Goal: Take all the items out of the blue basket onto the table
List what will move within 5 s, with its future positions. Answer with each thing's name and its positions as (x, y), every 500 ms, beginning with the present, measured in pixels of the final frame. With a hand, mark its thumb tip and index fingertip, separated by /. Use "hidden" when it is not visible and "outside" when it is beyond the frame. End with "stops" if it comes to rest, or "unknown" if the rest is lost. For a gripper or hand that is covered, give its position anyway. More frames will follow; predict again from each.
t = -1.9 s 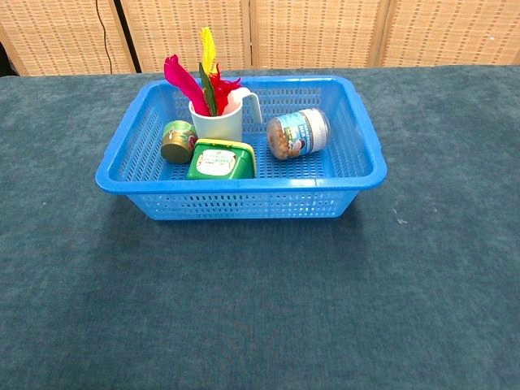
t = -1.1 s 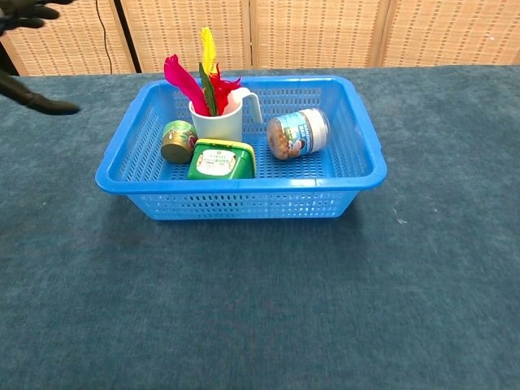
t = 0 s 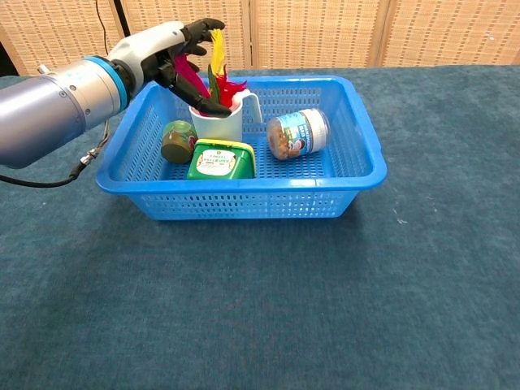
colorful feather shuttlecock: (212, 92) (217, 93) (206, 84) (202, 52) hidden (50, 43) (100, 90) (116, 114) (115, 118) stops
pale plastic cup with handle: (220, 122) (220, 122) (212, 130) (211, 132) (211, 132) (211, 132) (211, 132) (211, 132) (211, 132) (212, 131) (216, 129)
green tub with yellow lid: (222, 166) (222, 166) (218, 175) stops
left robot hand: (230, 112)/(224, 25) (225, 88)/(249, 62) (222, 58)/(245, 60) (216, 7)/(245, 14) outside outside (74, 69)/(69, 0) (108, 122)/(136, 51) (163, 137)/(196, 84) (197, 134)/(217, 110) (203, 130)/(216, 118)

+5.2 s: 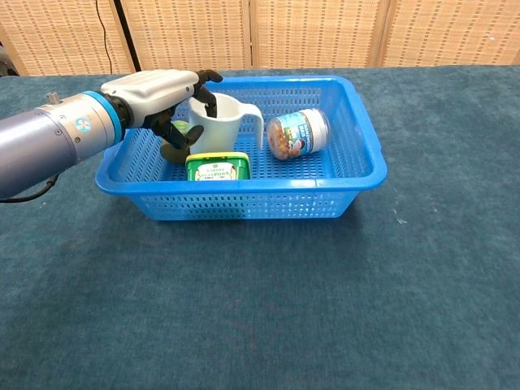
pale plastic cup with handle: (218, 128) (210, 119) (124, 43) (42, 77) hidden hidden hidden hidden hidden hidden hidden
left robot hand: (201, 128)/(213, 116) (186, 96)/(200, 95) (83, 15)/(104, 11) (13, 44)/(26, 30) (19, 94)/(24, 19) outside (94, 124)/(144, 27) (159, 145)/(213, 71) (176, 158)/(231, 87) (193, 171)/(244, 97) (209, 161)/(253, 87)

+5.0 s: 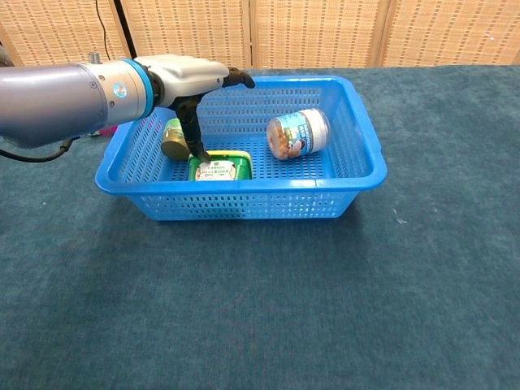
green tub with yellow lid: (220, 175) (231, 156) (231, 156) (231, 156) (236, 148) (244, 135) (143, 67) (63, 95) (35, 171) (26, 184) (28, 184)
left robot hand: (209, 161)/(253, 87) (232, 116)/(267, 41) (189, 150)/(248, 80) (185, 169)/(245, 102) (202, 166)/(250, 109) (224, 154)/(258, 110) (126, 90)/(149, 32) (44, 95)/(60, 22) (8, 132)/(25, 42) outside outside

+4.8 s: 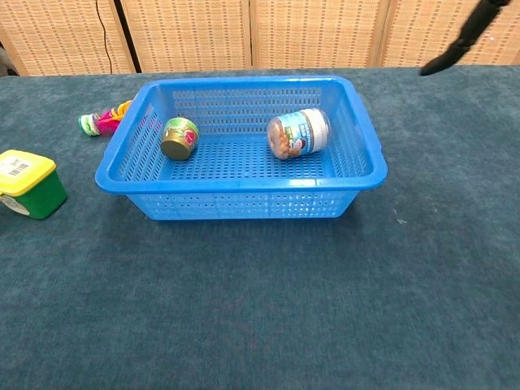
nut jar with blue label: (298, 133) (298, 133) (298, 133) (301, 139) (300, 120) (314, 15) (481, 56) (489, 136) (473, 150) stops
small green and gold can: (180, 138) (180, 138) (180, 138) (183, 138) (189, 138) (193, 138) (185, 138) stops
left robot hand: outside outside outside outside outside outside outside outside (67, 98)/(112, 6) (137, 115)/(185, 39) (177, 155)/(223, 95)
right robot hand: (422, 73)/(390, 0) (303, 115)/(249, 31) (298, 158)/(243, 93) (305, 165)/(262, 119) (302, 148)/(269, 110) (307, 47)/(276, 7) (481, 85)/(455, 40) (506, 144)/(465, 81) outside outside outside

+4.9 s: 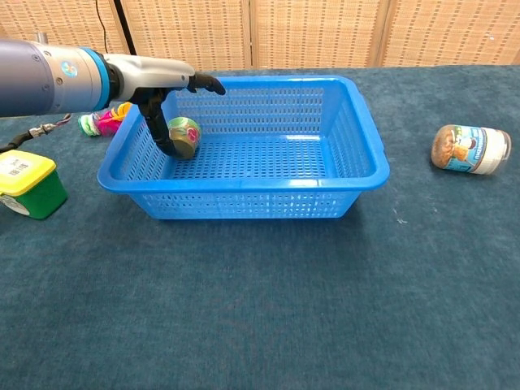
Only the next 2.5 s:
small green and gold can: (183, 138) (183, 138) (185, 142) (192, 142) (186, 107) (164, 52)
left robot hand: (176, 154)/(224, 93) (177, 160)/(217, 102) (182, 165)/(215, 114) (191, 161)/(217, 126) (190, 124)/(205, 103) (172, 68)/(187, 46)

